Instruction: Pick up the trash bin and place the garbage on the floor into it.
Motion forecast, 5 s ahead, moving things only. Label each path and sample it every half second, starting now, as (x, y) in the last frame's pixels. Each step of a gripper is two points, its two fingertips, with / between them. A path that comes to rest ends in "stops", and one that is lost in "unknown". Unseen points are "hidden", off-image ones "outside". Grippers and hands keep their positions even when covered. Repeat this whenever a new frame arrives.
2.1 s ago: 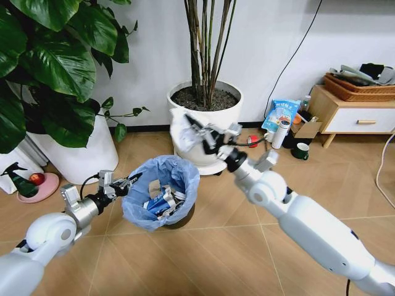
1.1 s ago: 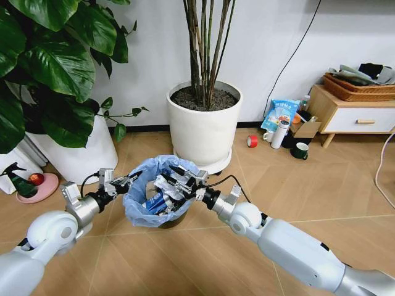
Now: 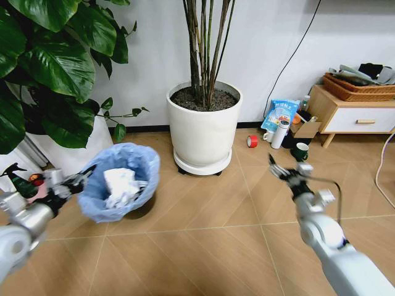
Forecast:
trash bin with blue liner: (119, 183) (116, 190) (112, 197) (109, 201) (108, 201) (108, 201) (108, 201) (108, 200) (107, 200) (107, 199) (106, 197)
crumpled white paper: (122, 187) (117, 196) (113, 205) (109, 210) (108, 209) (109, 209) (108, 208) (108, 208) (108, 207) (107, 206) (106, 204)
robot's left gripper: (93, 168)/(93, 168) (75, 199)/(75, 199) (78, 191)/(78, 191) (80, 190)/(80, 190) (81, 187)/(81, 187) (81, 188)/(81, 188) (80, 187)/(80, 187) (80, 186)/(80, 186) stops
robot's right gripper: (294, 156)/(272, 156) (350, 211)/(321, 206) (344, 213)/(315, 209) (333, 209)/(306, 207) (330, 209)/(303, 208) stops

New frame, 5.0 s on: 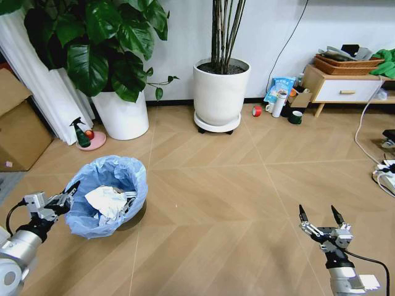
trash bin with blue liner: (106, 197) (107, 197) (107, 198) (106, 198) (106, 199) (107, 199) (104, 201) (99, 210) (96, 222) (98, 223) (99, 223)
crumpled white paper: (106, 204) (107, 204) (106, 204) (106, 205) (106, 206) (107, 206) (104, 207) (99, 213) (95, 222) (98, 225) (99, 223)
robot's left gripper: (78, 184)/(78, 184) (80, 184)/(80, 184) (79, 185)/(79, 185) (78, 185)/(78, 185) (78, 186)/(78, 186) (78, 186)/(79, 186) (77, 190)/(77, 190) (68, 200)/(68, 200) (69, 213)/(69, 213) (73, 216)/(73, 216) (71, 217)/(79, 213)
robot's right gripper: (329, 207)/(302, 207) (328, 206)/(301, 207) (328, 206)/(301, 206) (328, 206)/(301, 207) (329, 206)/(302, 207) (329, 206)/(302, 206) (329, 205)/(302, 206) (335, 200)/(308, 201) (337, 206)/(308, 207) stops

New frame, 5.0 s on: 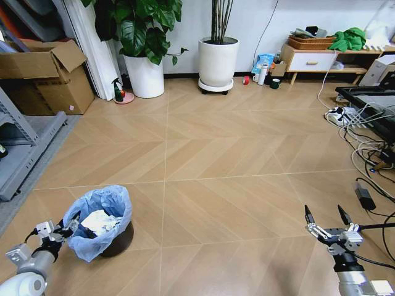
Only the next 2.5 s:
robot's left gripper: (71, 217)/(79, 213) (56, 216)/(78, 208) (53, 192)/(79, 187) (62, 187)/(88, 183) (75, 190)/(100, 187) (87, 193)/(111, 190)
robot's right gripper: (336, 206)/(308, 207) (337, 204)/(309, 205) (334, 192)/(305, 193) (322, 182)/(294, 182) (293, 181)/(267, 186) (267, 187)/(243, 193)

